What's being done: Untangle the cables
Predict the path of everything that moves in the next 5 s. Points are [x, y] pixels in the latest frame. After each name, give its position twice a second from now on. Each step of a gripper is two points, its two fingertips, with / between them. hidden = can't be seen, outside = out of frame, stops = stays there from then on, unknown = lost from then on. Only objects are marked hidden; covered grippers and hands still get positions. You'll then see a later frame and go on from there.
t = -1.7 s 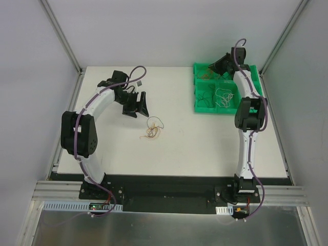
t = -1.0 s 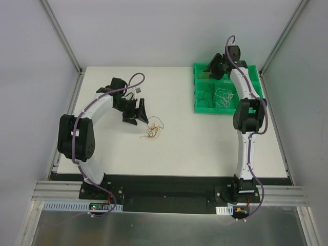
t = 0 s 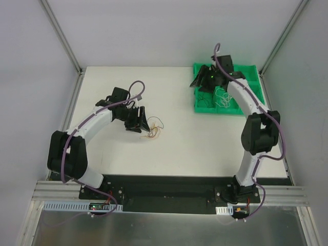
black cable: [154, 126] [154, 126] [154, 126] [154, 127] [154, 127] [160, 124] [174, 115] [214, 110] [234, 93] [245, 87] [253, 93]
yellow cable: [152, 132] [152, 132] [152, 132] [152, 132] [151, 132] [150, 129] [147, 120] [125, 119] [130, 127] [142, 129] [147, 124]
robot's left gripper: [142, 131]/[150, 130] [139, 144]/[147, 141] [136, 146]/[146, 142] [147, 126]/[153, 124] [152, 123]/[156, 121] [153, 128]/[156, 127] [140, 117]/[141, 116] [107, 111]/[108, 111] [129, 120]/[130, 120] [142, 116]/[143, 116] [144, 114]/[145, 114]
robot's right gripper: [191, 86]/[199, 90] [157, 125]/[165, 123] [159, 123]/[160, 122] [159, 125]/[159, 125] [160, 125]/[160, 125] [161, 124]/[161, 124] [188, 112]/[188, 112] [237, 106]/[237, 106] [242, 89]/[242, 89] [259, 80]/[259, 80] [262, 89]/[262, 89]

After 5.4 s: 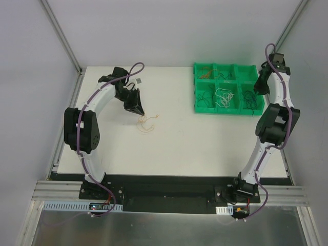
yellow cable: [147, 124] [147, 135] [156, 142] [157, 143] [155, 148] [163, 147] [183, 107] [229, 77] [245, 74] stops
robot's left gripper: [144, 114]/[144, 114] [144, 125]/[144, 125] [146, 136]/[156, 134] [127, 146]/[138, 142] [124, 151]/[136, 147] [124, 152]/[136, 147] [127, 144]/[139, 141] [135, 123]/[147, 122] [138, 115]/[150, 116] [135, 115]/[146, 116] [134, 116]/[146, 117]
robot's right gripper: [257, 93]/[259, 94] [239, 95]/[248, 99] [182, 133]/[193, 131] [157, 137]/[168, 130] [150, 151]/[159, 142] [158, 144]/[158, 144] [185, 103]/[185, 103] [239, 62]/[239, 62] [258, 67]/[258, 67] [250, 66]/[251, 67] [243, 64]/[251, 68]

